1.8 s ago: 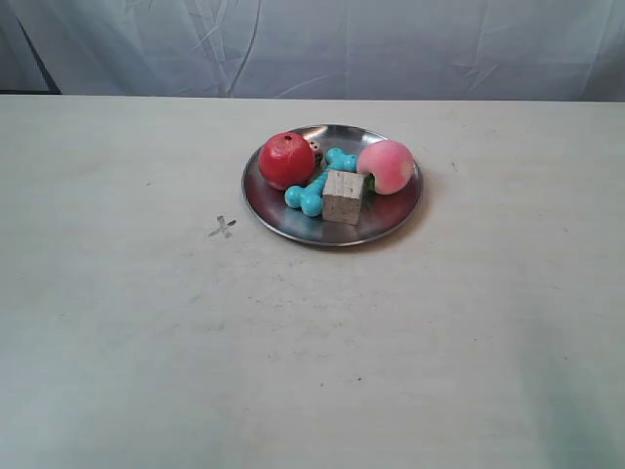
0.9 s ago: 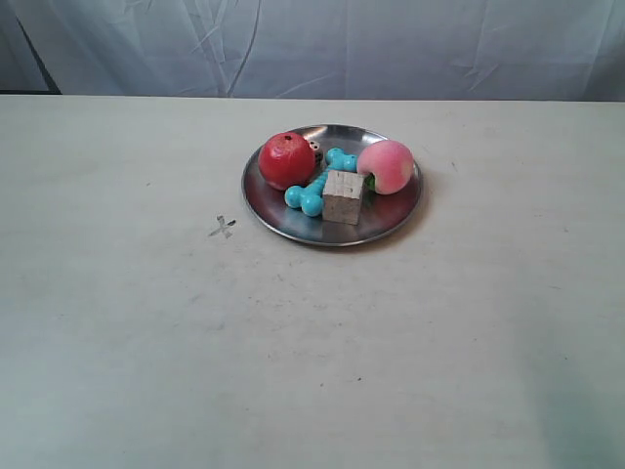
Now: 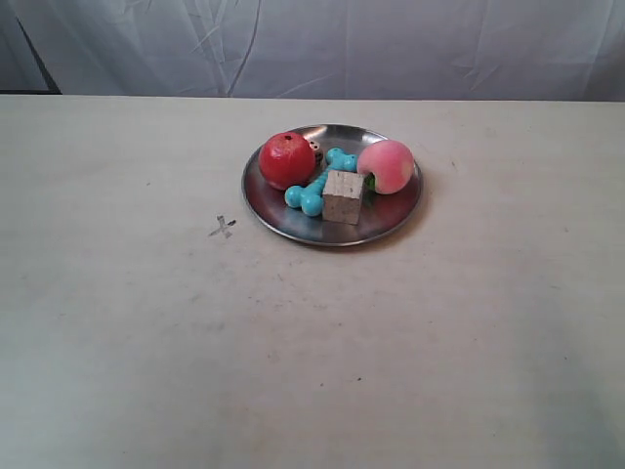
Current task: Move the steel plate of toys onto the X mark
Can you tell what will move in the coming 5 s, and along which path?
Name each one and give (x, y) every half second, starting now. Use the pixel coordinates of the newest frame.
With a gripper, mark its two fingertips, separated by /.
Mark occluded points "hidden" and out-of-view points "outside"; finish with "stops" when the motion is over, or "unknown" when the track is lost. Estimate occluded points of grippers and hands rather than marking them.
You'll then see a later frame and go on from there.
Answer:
round steel plate: (332, 185) (332, 185) (332, 185) (332, 185) (333, 184) (336, 180) (330, 171) (316, 176) (276, 185) (235, 193) (214, 229)
red toy fruit: (287, 160) (287, 160) (287, 160) (287, 160) (288, 160) (291, 156) (284, 146) (267, 155) (222, 165) (177, 174) (150, 214)
pink toy peach: (386, 167) (386, 167) (386, 167) (386, 167) (387, 167) (388, 164) (381, 158) (366, 158) (328, 166) (289, 175) (273, 210)
turquoise toy bone: (321, 182) (321, 182) (321, 182) (321, 182) (322, 181) (325, 177) (320, 169) (305, 175) (263, 185) (221, 194) (201, 232)
wooden cube: (344, 197) (344, 197) (344, 197) (344, 197) (345, 197) (346, 194) (339, 189) (326, 194) (284, 206) (242, 218) (223, 255)
small wooden die: (312, 152) (312, 152) (312, 152) (312, 152) (313, 152) (317, 147) (312, 135) (296, 139) (254, 147) (212, 154) (189, 197)
robot's left gripper: outside (99, 107)/(100, 107) (219, 149)/(220, 148) (193, 159)/(193, 159) (230, 195)/(241, 183) (261, 194)/(273, 184) (265, 192)/(268, 189) (256, 207)/(259, 204) (223, 194)/(226, 191) (150, 231)/(155, 227) (115, 285)/(122, 282)
robot's right gripper: outside outside (452, 194)/(453, 194) (431, 211)/(431, 211) (415, 218)/(437, 237) (389, 222)/(399, 230) (390, 225)/(392, 227) (386, 216)/(389, 217) (366, 222)/(369, 224) (314, 243)/(316, 245) (293, 289)/(296, 290)

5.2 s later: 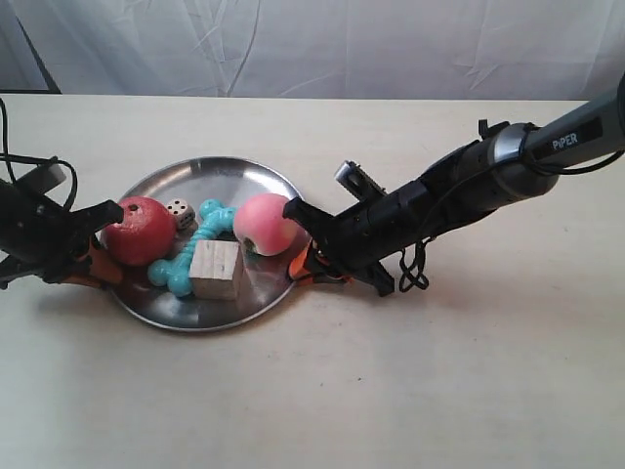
round steel plate: (205, 243) (197, 250) stops
turquoise toy bone: (193, 247) (184, 251) stops
wooden cube: (216, 270) (198, 275) stops
robot's left gripper: (114, 284)/(121, 280) (104, 275)/(111, 272) (86, 277)/(110, 270) (83, 208)/(92, 206) (90, 126)/(91, 126) (145, 153)/(145, 153) (147, 146)/(147, 147) (132, 121)/(133, 121) (112, 98)/(113, 98) (110, 113)/(110, 113) (107, 109)/(107, 109)
robot's right gripper: (291, 293)/(294, 295) (283, 281)/(301, 290) (284, 280)/(310, 289) (302, 261)/(303, 261) (357, 211)/(357, 211) (374, 196)/(374, 196) (413, 191)/(413, 191) outside outside outside outside

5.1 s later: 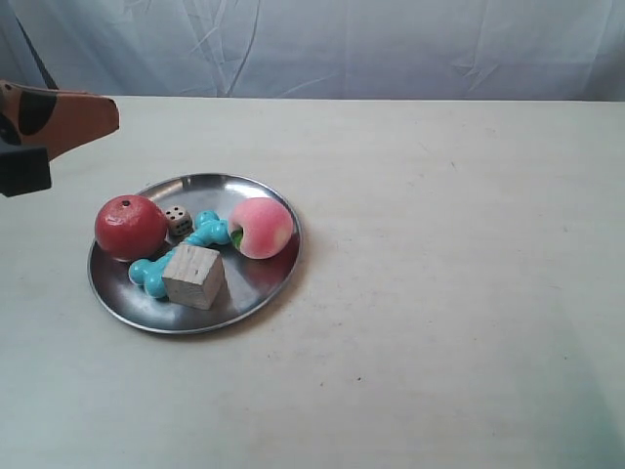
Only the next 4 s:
robot's left gripper: (107, 109)/(107, 109) (61, 73)/(61, 73) outside outside outside outside outside stops

